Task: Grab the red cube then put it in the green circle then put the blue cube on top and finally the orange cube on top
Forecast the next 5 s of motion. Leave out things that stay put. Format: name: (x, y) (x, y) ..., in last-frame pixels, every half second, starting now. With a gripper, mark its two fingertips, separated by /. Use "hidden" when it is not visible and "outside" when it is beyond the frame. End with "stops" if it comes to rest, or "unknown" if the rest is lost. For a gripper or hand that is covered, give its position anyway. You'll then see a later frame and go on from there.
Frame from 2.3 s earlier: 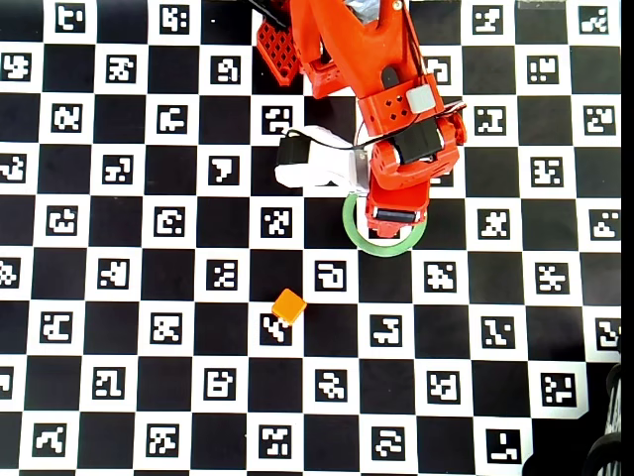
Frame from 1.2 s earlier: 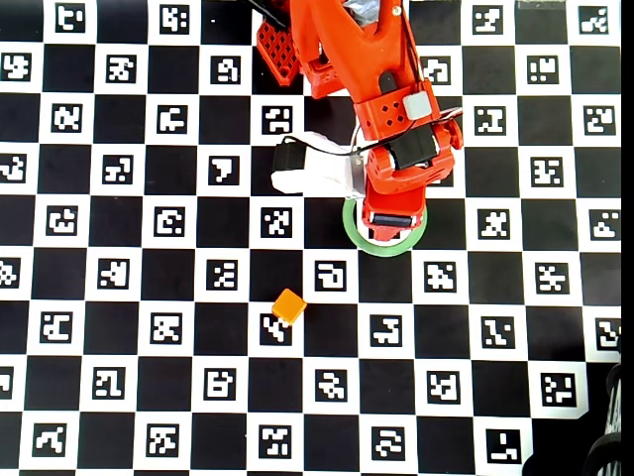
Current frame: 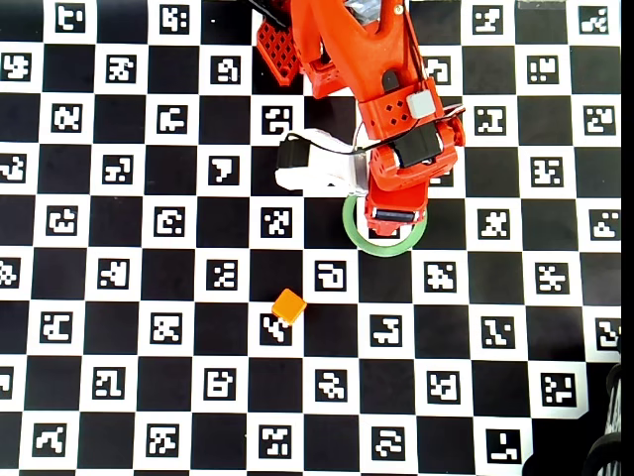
red robot gripper: (383, 229)/(387, 195) (383, 231)/(387, 195) (382, 232)/(387, 195) (382, 242)/(388, 193) (382, 251)/(389, 191) (387, 249)/(395, 184) (394, 249)/(399, 180) (375, 280)/(378, 209) (341, 312)/(345, 251) (331, 333)/(335, 273) (316, 346)/(322, 286)

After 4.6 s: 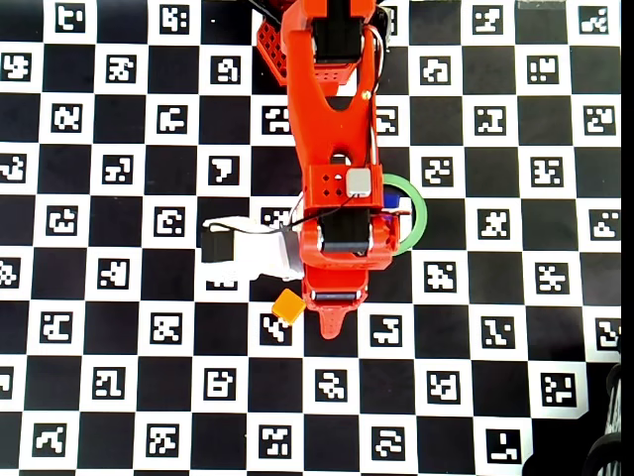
red robot gripper: (330, 336)/(334, 277) (313, 349)/(319, 289) (303, 346)/(309, 286) (296, 348)/(303, 287) (289, 350)/(297, 289) (282, 349)/(296, 290) (278, 347)/(298, 289) (271, 343)/(299, 289) (266, 347)/(297, 292) (266, 344)/(295, 292) (275, 329)/(294, 293)

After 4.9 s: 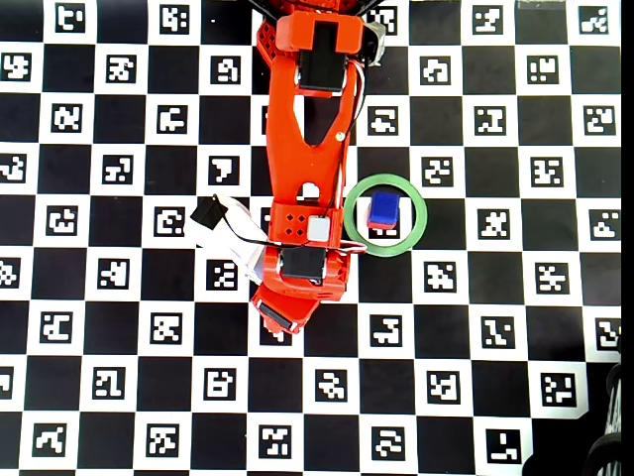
red robot gripper: (274, 328)/(294, 293) (275, 331)/(294, 295) (268, 315)/(287, 281) (269, 281)/(284, 247) (299, 252)/(310, 218) (350, 239)/(356, 205) (377, 234)/(380, 199) (388, 234)/(390, 199) (399, 234)/(400, 199) (390, 228)/(392, 193) (388, 224)/(389, 188)

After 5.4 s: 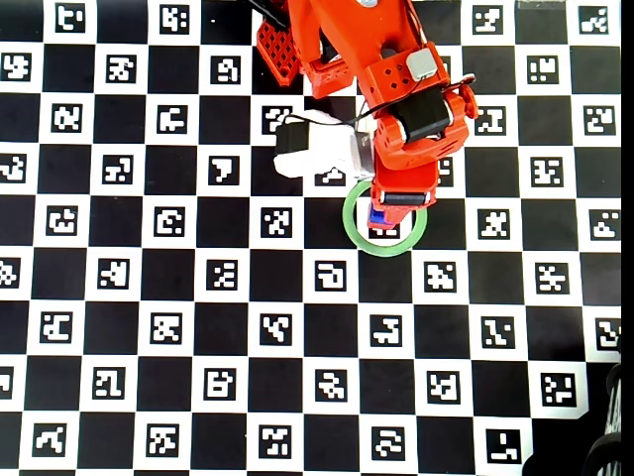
red robot gripper: (392, 220)/(394, 184) (405, 217)/(406, 182) (399, 221)/(401, 187) (395, 225)/(397, 189) (393, 225)/(395, 190) (391, 225)/(393, 190) (388, 225)/(389, 189) (389, 230)/(390, 188) (389, 233)/(390, 187) (389, 230)/(391, 183) (395, 238)/(397, 183)

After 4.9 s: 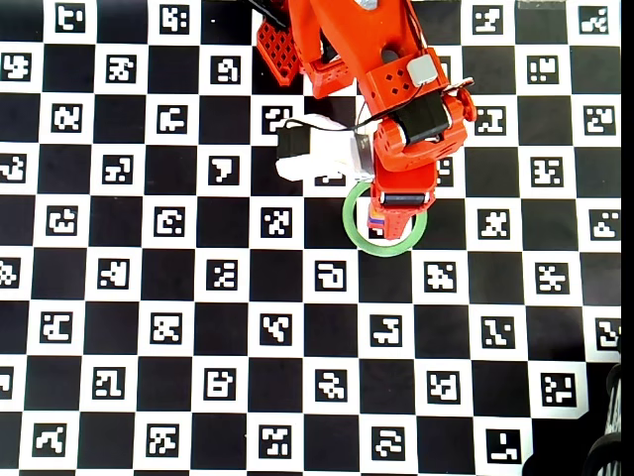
red robot gripper: (392, 236)/(395, 183) (404, 246)/(405, 179) (387, 248)/(387, 177) (347, 245)/(340, 179) (318, 238)/(301, 186) (295, 218)/(281, 196) (294, 203)/(285, 199) (301, 200)/(292, 198) (304, 200)/(294, 198) (310, 174)/(298, 174) (309, 173)/(298, 173)

